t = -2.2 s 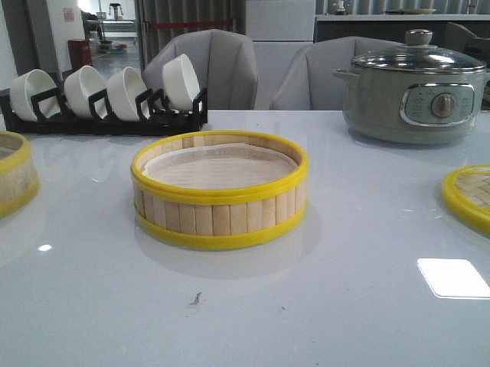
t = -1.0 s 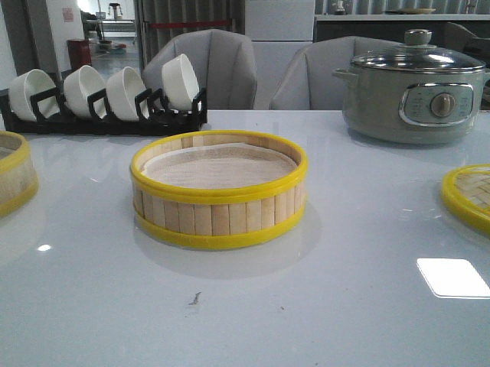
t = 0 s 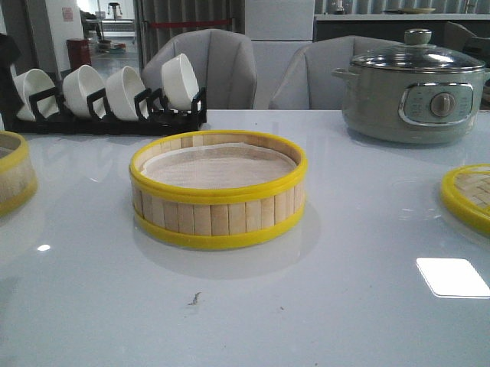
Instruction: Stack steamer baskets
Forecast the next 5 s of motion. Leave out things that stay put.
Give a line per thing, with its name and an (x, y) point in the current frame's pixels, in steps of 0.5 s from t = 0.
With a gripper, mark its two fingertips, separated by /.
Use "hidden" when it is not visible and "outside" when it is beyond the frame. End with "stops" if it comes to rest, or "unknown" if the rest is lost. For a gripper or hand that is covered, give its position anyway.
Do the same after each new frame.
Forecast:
bamboo steamer basket with yellow rims: (14, 174) (14, 174) (14, 174) (21, 148) (116, 87) (170, 100) (209, 134) (217, 142) stops
robot's left gripper: outside/(20, 134) outside/(36, 193) (16, 199)/(47, 204) (30, 182)/(41, 183) (177, 84)/(187, 86) (293, 164)/(304, 169) (295, 170)/(306, 175) (275, 154)/(301, 170) (280, 47)/(309, 57) outside outside

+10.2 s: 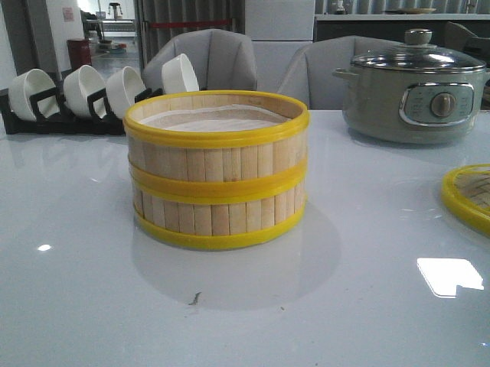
woven steamer lid with yellow rim: (470, 197) (449, 147) (426, 92) (362, 40) (308, 66) (254, 92) (216, 111) stops
robot's right gripper: outside outside outside outside (252, 48)/(269, 47) (229, 52)/(246, 51) (225, 64)/(242, 64) (218, 63)/(245, 62) outside outside outside

